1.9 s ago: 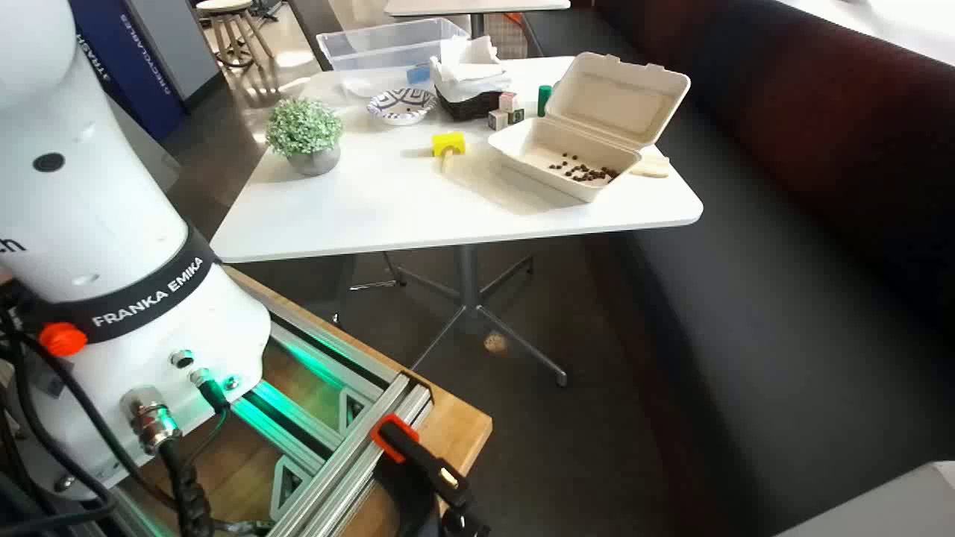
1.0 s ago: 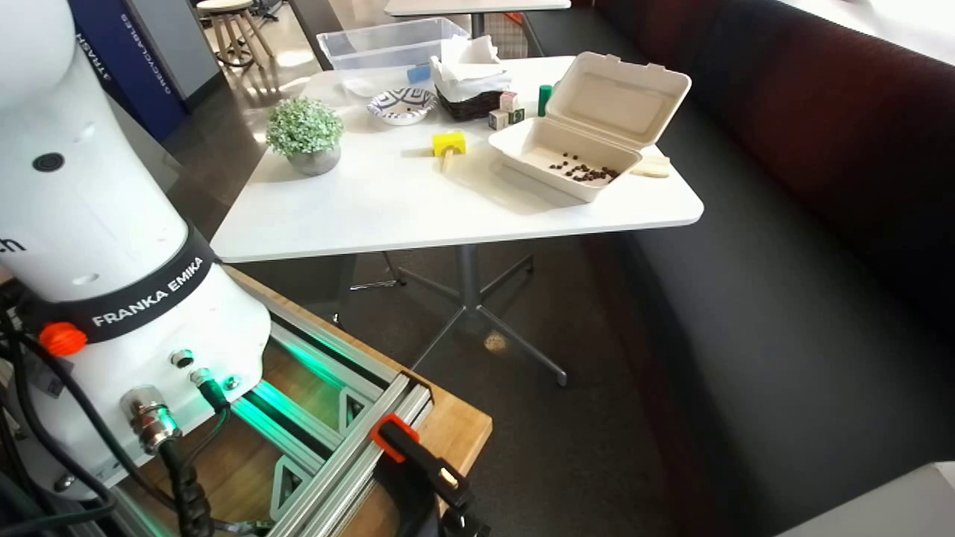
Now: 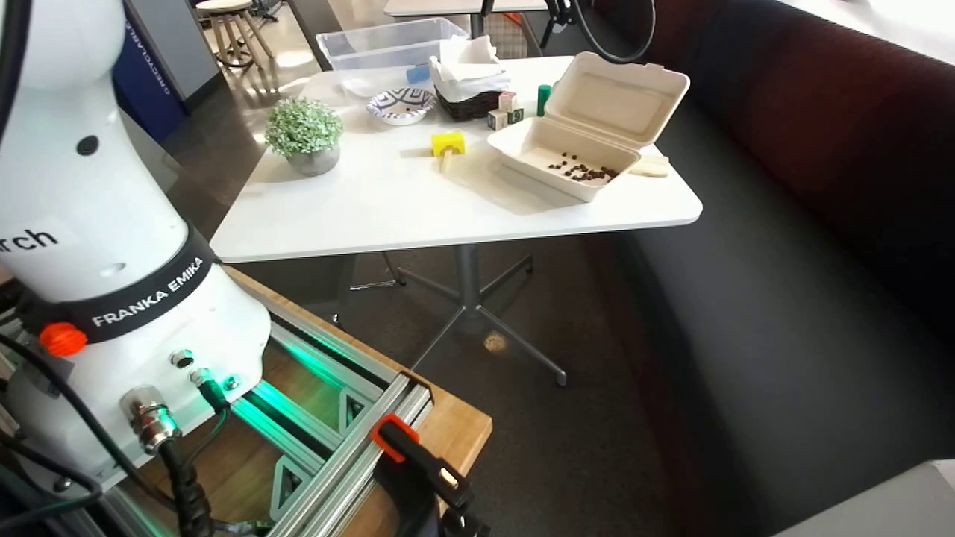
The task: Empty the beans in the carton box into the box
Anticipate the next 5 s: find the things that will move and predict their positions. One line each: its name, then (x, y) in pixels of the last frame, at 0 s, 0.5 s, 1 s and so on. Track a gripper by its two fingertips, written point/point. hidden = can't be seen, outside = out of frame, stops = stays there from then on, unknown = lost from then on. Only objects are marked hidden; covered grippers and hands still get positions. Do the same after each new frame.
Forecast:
gripper: (542, 47)/(487, 18) (545, 46)/(491, 17) (597, 71)/(547, 36) (624, 127)/(577, 91) (626, 128)/(580, 93) (641, 152)/(597, 117) (652, 177)/(611, 143) (638, 189)/(608, 158) (626, 187)/(605, 162) (614, 184)/(596, 159) (608, 178)/(603, 170)

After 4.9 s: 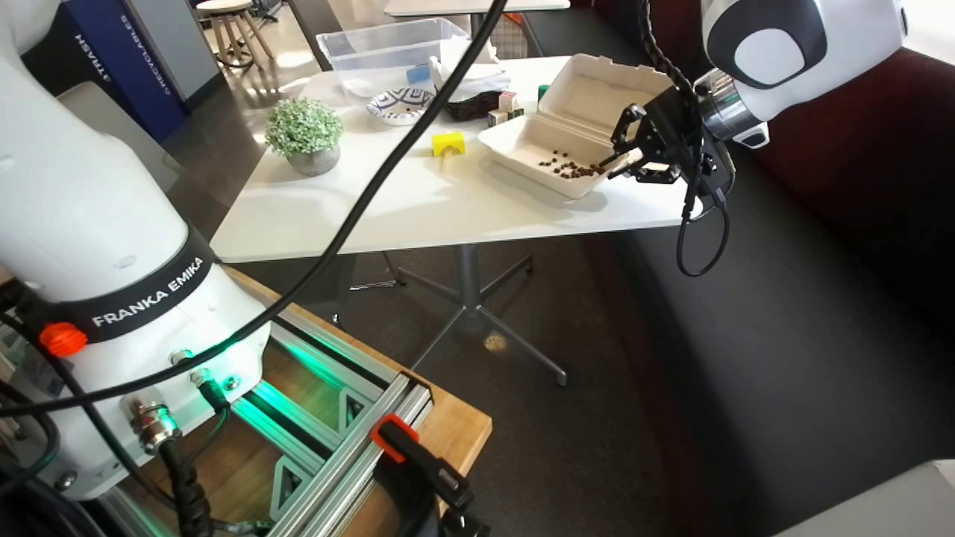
beige clamshell carton box: (580, 127) (579, 119) (578, 111) (586, 91) (588, 64) (555, 36) (528, 19) (513, 7) (504, 4) (498, 4) (488, 5)
dark brown beans: (573, 167) (579, 159) (586, 150) (596, 128) (587, 99) hidden hidden hidden hidden hidden hidden
gripper: (610, 180)/(601, 167) (607, 176)/(606, 175) (614, 164)/(614, 162) (625, 135)/(624, 134) (629, 105)/(628, 104) (585, 54)/(584, 53) (553, 39)/(552, 38) (540, 11)/(539, 10) outside stops

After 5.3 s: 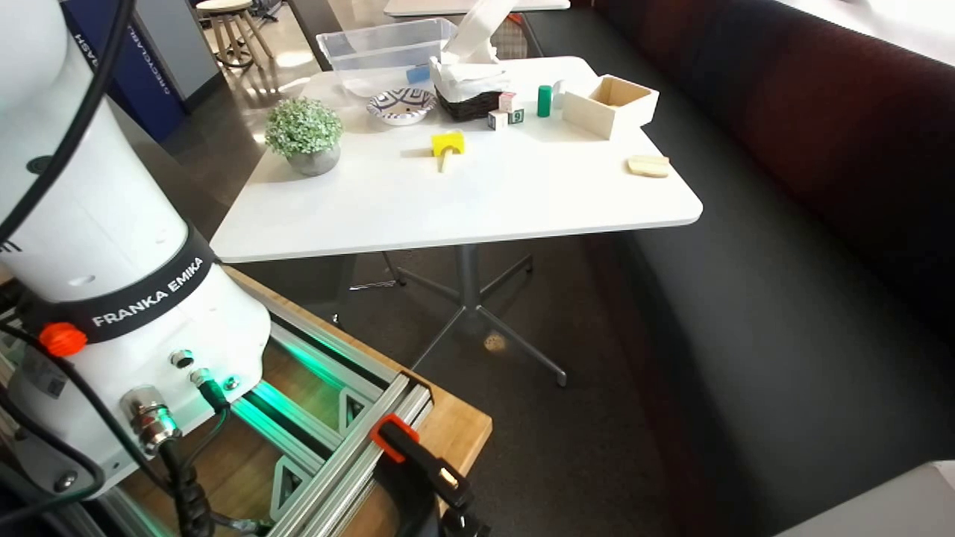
beige clamshell carton box: (482, 6) (463, 9) (445, 11) (434, 12) (428, 14) (424, 15) (420, 16) (417, 16) stops

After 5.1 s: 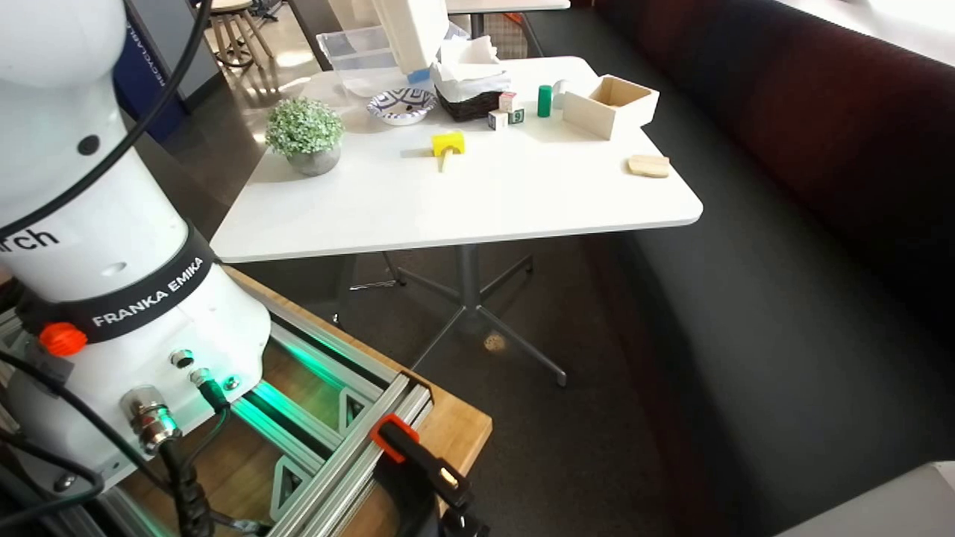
beige clamshell carton box: (410, 15) (407, 14) (404, 12) (401, 12) (399, 11) (395, 10) (389, 10) (394, 9) (401, 9) stops

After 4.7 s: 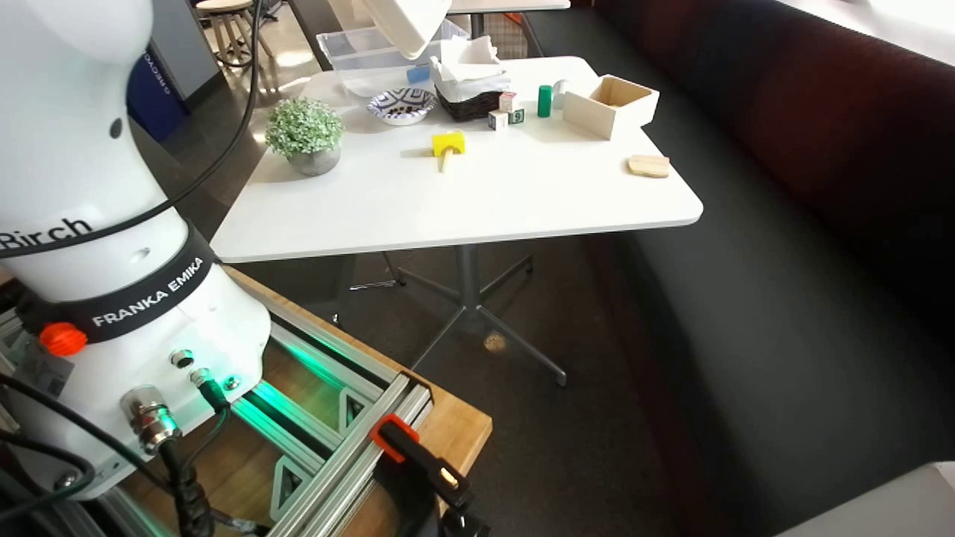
beige clamshell carton box: (401, 7) (406, 6) (419, 5) (433, 5) (445, 4) (450, 4) (472, 2) (510, 3) (516, 33) (568, 67) (593, 74)
gripper: outside outside outside outside outside outside outside outside (523, 60)/(523, 59) (541, 87)/(541, 85) (547, 98)/(547, 97)

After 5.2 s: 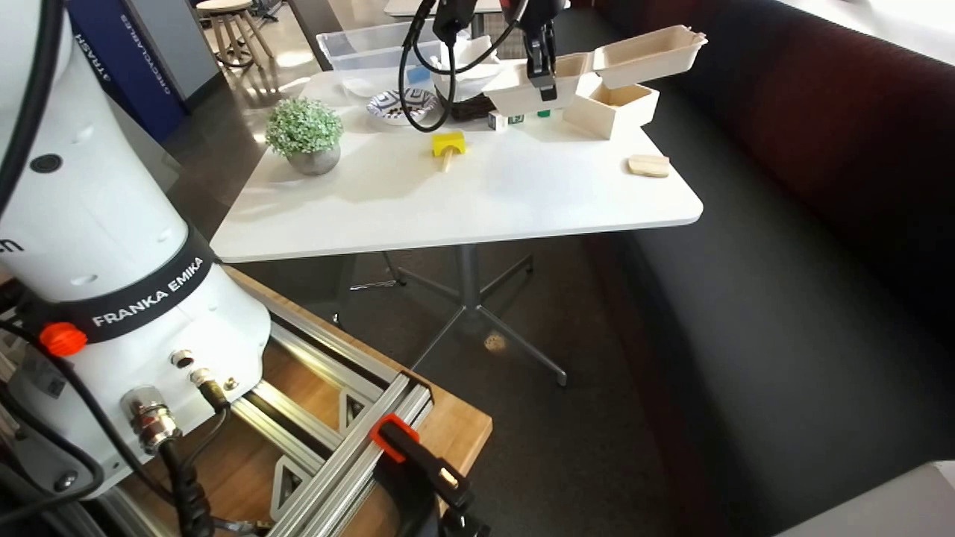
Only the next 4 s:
beige clamshell carton box: (594, 72) (599, 82) (603, 91) (603, 117) (601, 127) (603, 135) (602, 146) stops
gripper: (549, 98)/(549, 97) (557, 106)/(557, 105) (565, 119)/(565, 118) (565, 153)/(565, 152) (566, 179)/(566, 178) (572, 193)/(570, 183) (578, 176)/(569, 144) (568, 164)/(559, 125) (561, 157)/(556, 116)

